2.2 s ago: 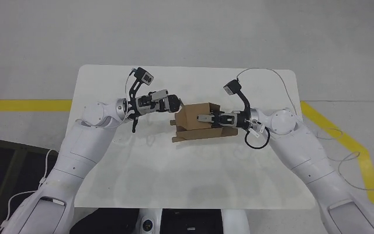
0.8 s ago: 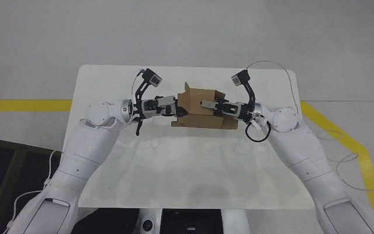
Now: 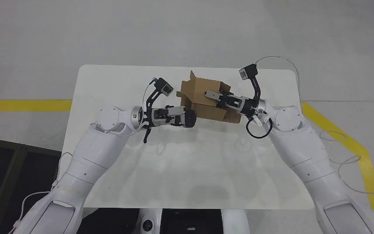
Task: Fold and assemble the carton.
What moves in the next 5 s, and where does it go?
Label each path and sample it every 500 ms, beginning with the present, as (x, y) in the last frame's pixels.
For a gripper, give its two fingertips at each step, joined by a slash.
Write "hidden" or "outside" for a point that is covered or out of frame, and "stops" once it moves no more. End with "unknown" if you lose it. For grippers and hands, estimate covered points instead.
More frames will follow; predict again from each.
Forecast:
brown cardboard carton: (207, 99) (204, 94) (204, 92) (203, 98) (206, 113) (208, 122) stops
left gripper: (195, 118)/(192, 119) (198, 116)/(195, 118) (193, 112)/(191, 114) (188, 110)/(186, 113) (174, 105)/(173, 109) (165, 103)/(164, 110) (168, 99)/(165, 114) (166, 90)/(170, 114) (162, 88)/(172, 122) (157, 91)/(166, 128) (160, 95)/(168, 131)
right gripper: (205, 94)/(206, 98) (201, 96)/(202, 100) (198, 99)/(199, 103) (197, 104)/(199, 108) (202, 115)/(203, 118) (206, 124)/(207, 126) stops

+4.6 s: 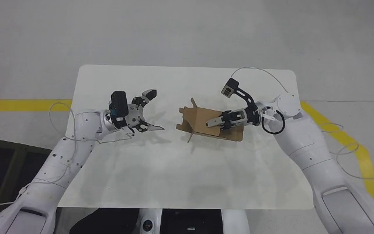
left gripper: (156, 91)/(164, 129) (161, 95)/(169, 131) (177, 115)/(176, 151) (184, 121)/(182, 157) (188, 122)/(187, 157) (190, 124)/(190, 154) (191, 126)/(192, 150) (192, 128)/(194, 145) (190, 126)/(191, 140) (188, 123)/(187, 135) (190, 116)/(190, 127)

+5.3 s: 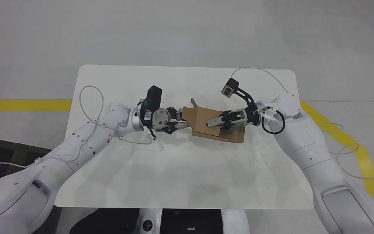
left gripper: (192, 114)/(193, 123) (194, 118)/(195, 127) (184, 106)/(186, 123) (174, 93)/(178, 120) (170, 82)/(178, 110) (171, 71)/(184, 98) (179, 71)/(193, 96) (185, 78)/(195, 103) (188, 86)/(196, 112) (190, 91)/(195, 118) (192, 90)/(198, 118)

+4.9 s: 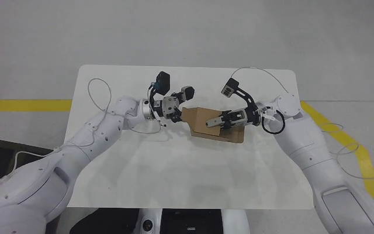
left gripper: (193, 90)/(198, 118) (189, 90)/(195, 117) (190, 89)/(195, 116) (192, 88)/(198, 113) (193, 88)/(198, 113) (192, 89)/(197, 115) (191, 91)/(196, 117) (192, 91)/(195, 118) (179, 90)/(186, 116) (184, 93)/(188, 122) (193, 94)/(196, 123)

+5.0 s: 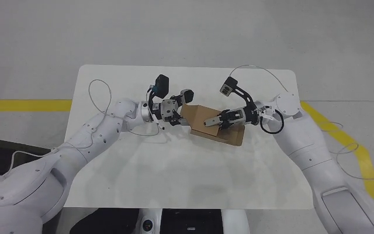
left gripper: (193, 94)/(196, 123) (174, 89)/(180, 116) (173, 87)/(180, 115) (172, 85)/(180, 113) (175, 86)/(183, 115) (181, 90)/(187, 119) (186, 91)/(192, 121) (190, 91)/(194, 121) (183, 89)/(189, 118) (183, 92)/(188, 121) (189, 94)/(192, 124)

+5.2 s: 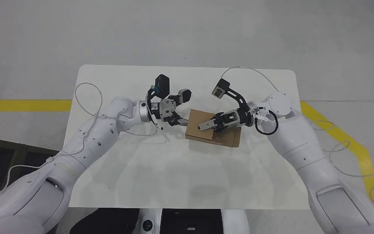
left gripper: (191, 93)/(194, 123) (183, 96)/(186, 128) (176, 103)/(177, 137) (175, 108)/(174, 144) (177, 111)/(177, 146) (183, 112)/(185, 146) (188, 111)/(192, 145) (187, 109)/(193, 141) (184, 104)/(190, 137) (187, 104)/(189, 137) (190, 104)/(191, 138)
right gripper: (198, 128)/(200, 130) (198, 129)/(200, 132) (195, 133)/(196, 135) (192, 132)/(194, 134) (195, 124)/(198, 130) (199, 117)/(202, 126) (207, 112)/(211, 121) (216, 112)/(220, 121) (219, 123)/(222, 129) (218, 140)/(220, 143) (217, 149)/(219, 150)

